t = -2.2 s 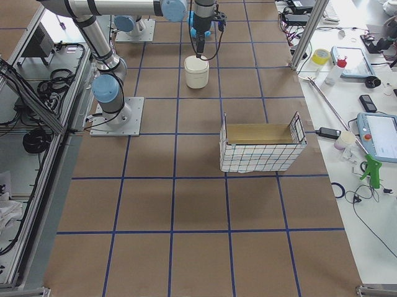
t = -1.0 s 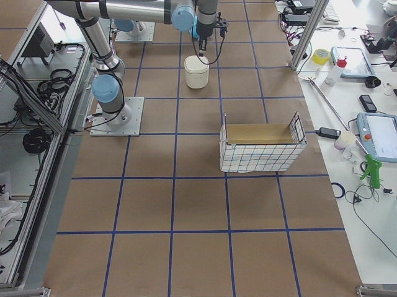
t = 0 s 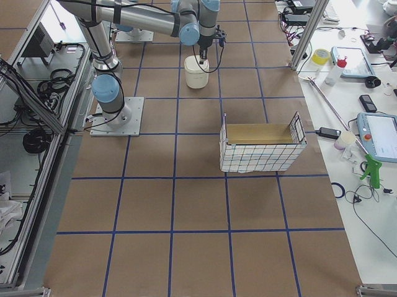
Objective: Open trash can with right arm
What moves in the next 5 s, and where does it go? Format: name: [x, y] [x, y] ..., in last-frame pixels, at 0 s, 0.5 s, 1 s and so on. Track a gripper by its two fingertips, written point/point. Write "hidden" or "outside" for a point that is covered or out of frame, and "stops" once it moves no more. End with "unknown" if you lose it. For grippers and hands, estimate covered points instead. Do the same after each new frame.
black gripper: [202, 64]/[202, 62] [201, 67]/[201, 66] [201, 70]/[201, 68] [201, 70]/[201, 69] [201, 71]/[201, 69] [201, 69]/[201, 68] [204, 65]/[204, 63] [206, 61]/[206, 59] [204, 59]/[204, 57] [203, 57]/[203, 55] [201, 55]/[201, 54]

